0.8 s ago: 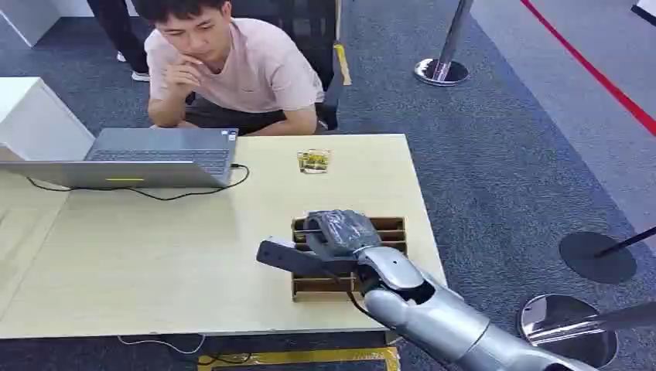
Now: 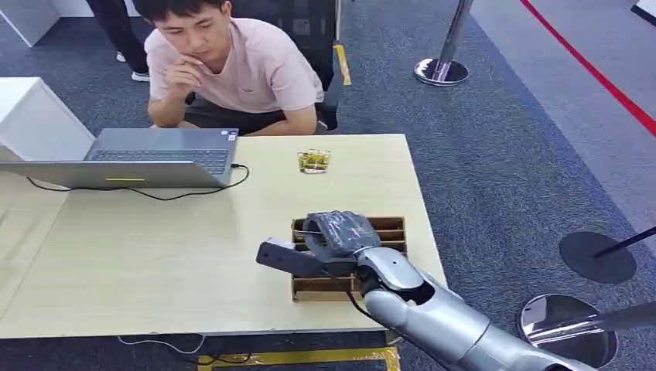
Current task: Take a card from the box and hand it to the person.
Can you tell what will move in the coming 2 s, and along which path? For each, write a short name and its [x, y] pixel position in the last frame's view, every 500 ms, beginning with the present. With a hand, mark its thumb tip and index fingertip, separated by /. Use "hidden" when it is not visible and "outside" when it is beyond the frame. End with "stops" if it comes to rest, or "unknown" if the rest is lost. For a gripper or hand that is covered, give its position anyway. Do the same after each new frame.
small thin card: [313, 232] [306, 209] [300, 187] [293, 165] [305, 167]
five-fingered robot hand: [309, 238]/[309, 225] [302, 216]/[302, 204] [296, 193]/[296, 182] [290, 171]/[289, 161] [297, 173]/[290, 146]
human hand on the left: [193, 67]/[202, 63] [183, 59]/[194, 58] [174, 52]/[186, 54] [164, 45]/[178, 50] [163, 44]/[178, 49]
human hand on the right: outside outside outside [310, 138]/[305, 156] [305, 157]/[303, 167]

